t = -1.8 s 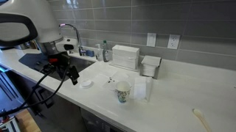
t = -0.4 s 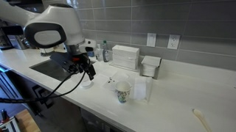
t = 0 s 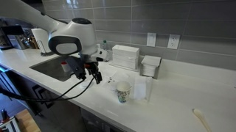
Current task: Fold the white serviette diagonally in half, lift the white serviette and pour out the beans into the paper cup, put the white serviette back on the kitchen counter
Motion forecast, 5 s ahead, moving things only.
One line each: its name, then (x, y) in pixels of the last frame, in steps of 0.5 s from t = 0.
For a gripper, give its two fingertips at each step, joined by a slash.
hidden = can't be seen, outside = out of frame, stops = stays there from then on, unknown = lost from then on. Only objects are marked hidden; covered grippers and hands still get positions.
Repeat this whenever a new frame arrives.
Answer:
white plastic cup lid: (86, 84) (86, 84) (86, 84) (86, 84) (86, 84) (86, 84) (87, 84) (88, 85) (90, 86) (92, 87) (93, 87)
gripper: (98, 83)/(91, 75) (102, 85)/(96, 76) (103, 88)/(97, 79) (109, 91)/(104, 81) (112, 92)/(107, 83) (114, 92)/(110, 86) (114, 90)/(113, 89) (117, 87)/(117, 87) (120, 81)/(120, 80) (117, 75)/(117, 75) (111, 72)/(111, 72)

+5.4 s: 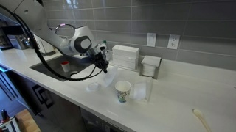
white serviette: (108, 77) (107, 76) (106, 76) (106, 75) (105, 73) (105, 72) (104, 72) (106, 73) (111, 78) (115, 81) (118, 83)
white plastic cup lid: (94, 87) (94, 87) (94, 87) (93, 87) (93, 85) (92, 84) (91, 83) stops
gripper: (106, 73)/(106, 73) (103, 72)/(103, 72) (103, 71)/(103, 71) (100, 70)/(100, 70) (98, 69)/(98, 69) (98, 69)/(98, 69) (100, 69)/(99, 69) (101, 71)/(101, 71) (105, 76)/(105, 76) (111, 81)/(110, 81) (111, 82)/(111, 82)

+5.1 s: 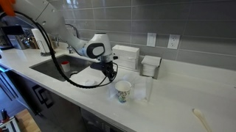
white serviette: (118, 84) (118, 82) (118, 81) (118, 81) (118, 81) (117, 81) (116, 81) stops
gripper: (111, 82)/(111, 82) (112, 78)/(112, 78) (112, 76)/(109, 75) (113, 74)/(107, 71) (113, 76)/(108, 73) (113, 76)/(109, 73) (112, 76)/(110, 74) (111, 76)/(110, 76) (111, 75)/(111, 75) (111, 71)/(111, 71) (112, 71)/(112, 71)

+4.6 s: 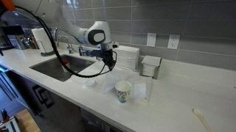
white serviette: (116, 80) (115, 81) (110, 79) (110, 75) (110, 72) (122, 69) (133, 67) (143, 66) (149, 66) (147, 65) (147, 65)
gripper: (111, 71)/(111, 71) (112, 71)/(112, 71) (111, 69)/(111, 69) (109, 64)/(109, 64) (113, 60)/(113, 60) (121, 57)/(121, 57) (134, 52)/(134, 52) (144, 52)/(144, 52) (146, 54)/(146, 54) (142, 54)/(142, 54) (142, 53)/(142, 53)

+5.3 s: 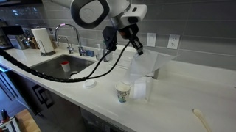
white serviette: (146, 65) (148, 66) (146, 65) (145, 61) (143, 57) (142, 54) (139, 51) (136, 48) (135, 46) (134, 44) (132, 38)
gripper: (141, 54)/(141, 54) (142, 56)/(142, 55) (139, 54)/(139, 54) (138, 50)/(138, 50) (134, 48)/(134, 48) (131, 46)/(130, 46) (125, 41)/(125, 41) (123, 41)/(123, 41) (122, 40)/(122, 40) (122, 40)/(122, 40) (119, 33)/(119, 33)

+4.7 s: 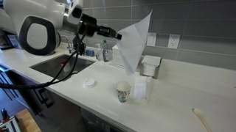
white serviette: (133, 43) (130, 35) (127, 27) (123, 23) (127, 27) (126, 34) (121, 49) (109, 51) (101, 60) (101, 70) (98, 73)
gripper: (121, 38)/(120, 38) (118, 32)/(118, 32) (115, 25)/(115, 25) (111, 21)/(111, 21) (112, 23)/(112, 23) (114, 32)/(114, 32) (112, 40)/(112, 40) (103, 40)/(103, 40) (99, 47)/(99, 47) (101, 58)/(101, 58) (101, 62)/(101, 62)

